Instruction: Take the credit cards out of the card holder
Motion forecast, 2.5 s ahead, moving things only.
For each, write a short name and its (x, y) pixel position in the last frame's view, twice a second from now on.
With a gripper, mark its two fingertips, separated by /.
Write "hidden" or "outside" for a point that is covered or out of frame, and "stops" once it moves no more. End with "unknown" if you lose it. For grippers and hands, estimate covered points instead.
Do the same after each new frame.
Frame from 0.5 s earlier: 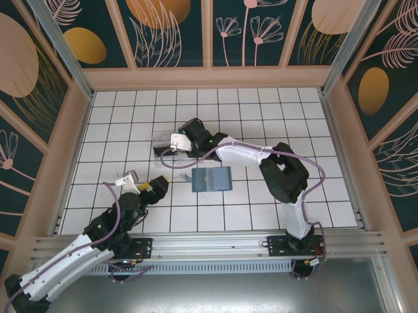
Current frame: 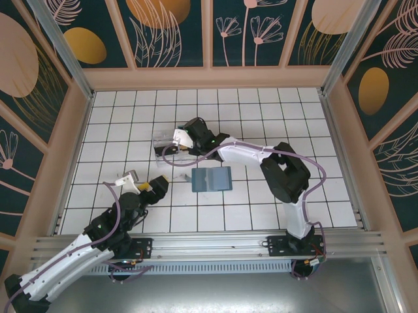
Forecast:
robot's left gripper: (148, 183)/(162, 176) (148, 186)/(166, 178) (160, 173)/(180, 165) (130, 154)/(152, 143) (98, 157)/(118, 143) (101, 150)/(122, 139)
robot's right gripper: (193, 140)/(195, 131) (205, 143)/(212, 134) (240, 143)/(264, 135) (260, 138)/(284, 138) (282, 135)/(306, 140) (286, 138)/(309, 142)

